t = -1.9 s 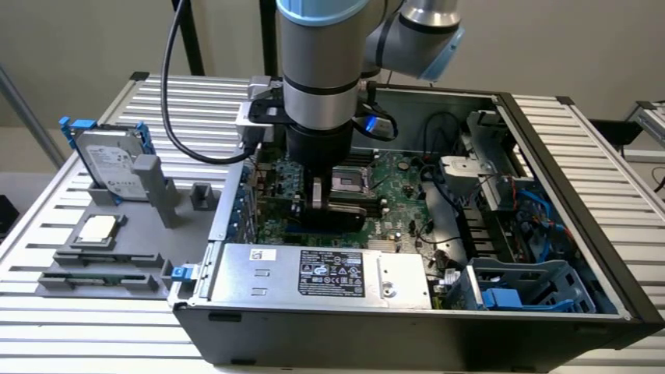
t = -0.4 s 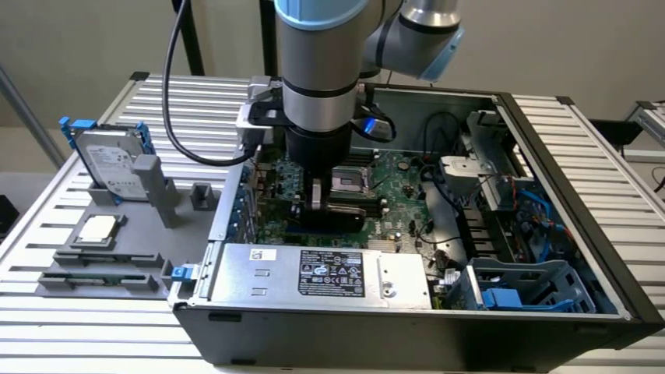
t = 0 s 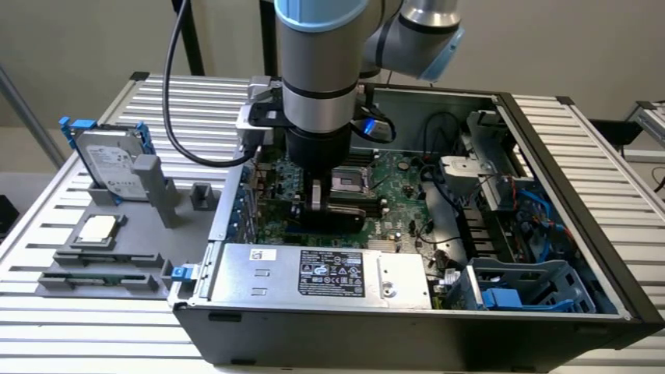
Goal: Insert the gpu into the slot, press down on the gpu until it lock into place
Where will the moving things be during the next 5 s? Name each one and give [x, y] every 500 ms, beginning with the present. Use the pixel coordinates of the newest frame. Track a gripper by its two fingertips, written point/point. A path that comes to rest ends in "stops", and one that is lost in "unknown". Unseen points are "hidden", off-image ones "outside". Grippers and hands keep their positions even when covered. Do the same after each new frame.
gripper: [323, 204]/[323, 213] [323, 205]/[323, 213] [323, 205]/[323, 214] [323, 206]/[323, 214] [323, 203]/[323, 214] [323, 193]/[323, 205] [323, 183]/[323, 196] [323, 186]/[323, 189] [323, 187]/[323, 188] stops

